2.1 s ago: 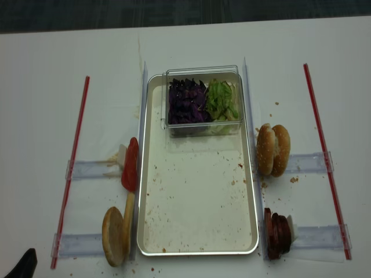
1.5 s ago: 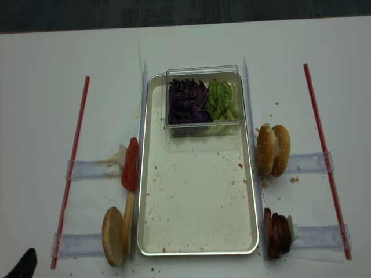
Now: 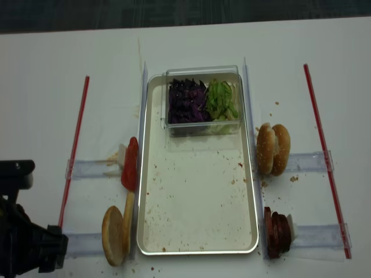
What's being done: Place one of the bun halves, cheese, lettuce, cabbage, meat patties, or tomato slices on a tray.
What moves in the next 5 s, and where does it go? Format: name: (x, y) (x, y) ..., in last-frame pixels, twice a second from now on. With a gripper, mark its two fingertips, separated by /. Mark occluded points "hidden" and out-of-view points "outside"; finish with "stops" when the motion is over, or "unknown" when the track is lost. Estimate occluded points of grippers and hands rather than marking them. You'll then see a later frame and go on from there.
plain bun half: (128, 225) (128, 225) (128, 225) (128, 225) (128, 225) (126, 225) (125, 225) (127, 214) (133, 187) (157, 181) (184, 174)
black robot gripper: (60, 266)/(46, 270) (89, 240)/(76, 243) (119, 214)/(106, 215) (141, 229)/(118, 224) (148, 228)/(119, 222) (144, 230)/(117, 224) (130, 225)/(121, 224) (130, 213)/(123, 213) (136, 188)/(128, 189) (158, 181)/(150, 183) (182, 172)/(173, 176)

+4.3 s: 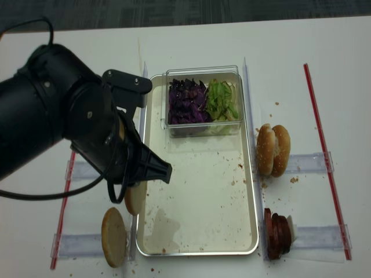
plain bun half: (135, 182) (185, 179) (181, 166) (181, 180) (180, 183) (187, 191) stops
black robot gripper: (139, 182)/(130, 184) (183, 179)/(174, 182) (177, 163)/(169, 167) (178, 176)/(170, 177) (177, 178)/(170, 180) (182, 178)/(159, 179) (179, 165)/(160, 167) (176, 152)/(161, 155) (151, 153)/(138, 155) (106, 159)/(95, 158) (71, 165)/(59, 159)

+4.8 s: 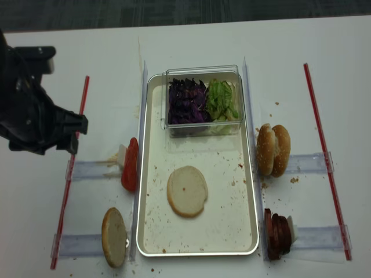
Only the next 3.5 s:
black robot gripper: (74, 152)/(63, 149) (65, 191)/(52, 181) (57, 231)/(41, 214) (44, 243)/(32, 232) (28, 241)/(24, 240) (17, 246)/(13, 245) stops

